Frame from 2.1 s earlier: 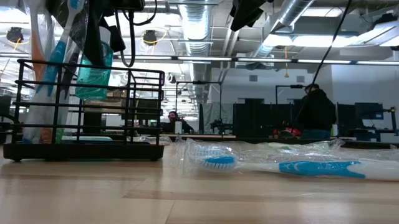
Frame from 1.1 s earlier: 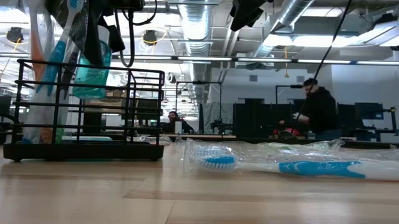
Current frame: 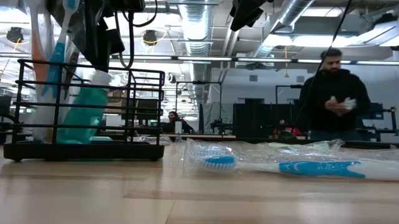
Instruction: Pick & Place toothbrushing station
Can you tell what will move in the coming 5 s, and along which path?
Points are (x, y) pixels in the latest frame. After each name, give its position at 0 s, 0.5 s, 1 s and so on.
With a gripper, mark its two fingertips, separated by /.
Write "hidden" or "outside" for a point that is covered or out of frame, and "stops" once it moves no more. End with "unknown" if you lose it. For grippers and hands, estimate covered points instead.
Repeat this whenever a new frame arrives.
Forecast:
teal mouthwash bottle with white cap: (84, 111) (102, 136) (102, 136) (102, 136) (102, 136) (102, 136) (102, 136) (102, 136) (103, 136) (105, 137) (107, 137)
robot's left gripper: (105, 73)/(94, 61) (109, 67)/(99, 55) (125, 14)/outside (130, 6)/outside (108, 39)/(107, 33) (81, 86)/(81, 85) (62, 109)/(61, 106) (61, 126)/(62, 121) (60, 136)/(61, 131) (62, 147)/(64, 143) (55, 150)/(54, 149)

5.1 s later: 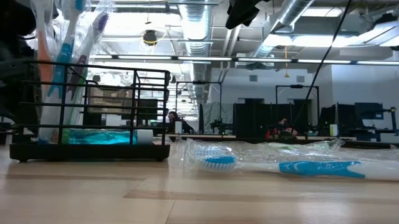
robot's left gripper: (55, 149)/(54, 149) (62, 147)/(60, 148) (71, 143)/(70, 143) (72, 146)/(72, 146) (91, 131)/(90, 133) (88, 140)/(88, 140) (91, 137)/(91, 137) (116, 111)/(115, 111) (140, 90)/(140, 90) (160, 80)/(160, 80) (149, 99)/(149, 99)
robot's right gripper: (233, 18)/(229, 27) (230, 16)/(226, 26) (227, 14)/(223, 24) (227, 14)/(223, 24) (225, 18)/(222, 26) (208, 37)/(207, 40) (185, 77)/(183, 76) (188, 86)/(186, 86) (192, 88)/(189, 89) (197, 104)/(194, 106) (196, 103)/(194, 105)

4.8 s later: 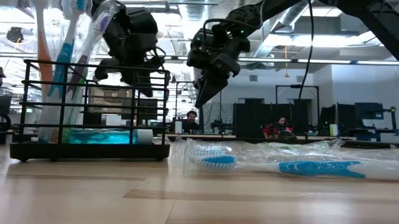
robot's left gripper: (151, 96)/(151, 96) (146, 111)/(146, 111) (145, 124)/(143, 125) (146, 129)/(136, 132) (149, 134)/(139, 137) (148, 144)/(138, 147) (147, 146)/(138, 149) (147, 140)/(139, 142) (151, 116)/(150, 117) (151, 129)/(145, 132) (154, 129)/(143, 134)

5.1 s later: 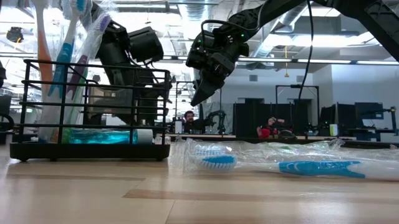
robot's left gripper: (154, 131)/(143, 135) (152, 140)/(141, 145) (151, 141)/(141, 144) (148, 148)/(141, 151) (148, 142)/(140, 145) (148, 134)/(148, 134) (155, 124)/(152, 125) (157, 123)/(149, 126) (150, 128)/(143, 130) (149, 120)/(141, 122) (148, 130)/(139, 133)

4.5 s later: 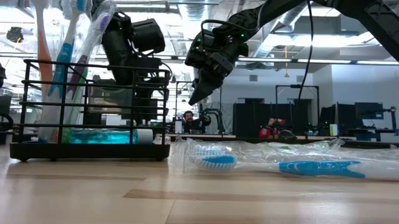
robot's left gripper: (149, 120)/(141, 122) (148, 130)/(139, 133) (145, 139)/(135, 141) (139, 148)/(130, 150) (137, 148)/(129, 149) (133, 140)/(125, 141) (134, 131)/(133, 131) (140, 129)/(136, 130) (143, 128)/(133, 131) (140, 132)/(129, 136) (140, 132)/(130, 136)

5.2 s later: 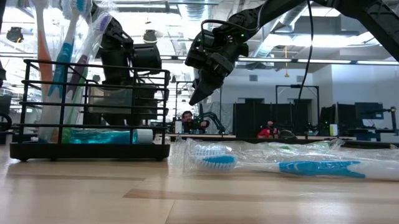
teal mouthwash bottle with white cap: hidden hidden hidden hidden (144, 95) (143, 72) (146, 65) (150, 57) (155, 46) stops
robot's left gripper: (136, 136)/(126, 140) (133, 140)/(124, 145) (132, 141)/(129, 143) (135, 134)/(132, 137) (146, 96)/(145, 98) (148, 73)/(147, 73) (149, 68)/(149, 67) (152, 61)/(151, 59) (160, 48)/(159, 45) stops
robot's right gripper: (191, 102)/(189, 104) (191, 102)/(189, 104) (191, 102)/(189, 104) (182, 97)/(180, 99) (172, 88)/(171, 90) (170, 59)/(169, 61) (171, 45)/(170, 47) (164, 37)/(160, 39) (159, 36)/(157, 38) (158, 35)/(157, 36) (159, 34)/(158, 35)

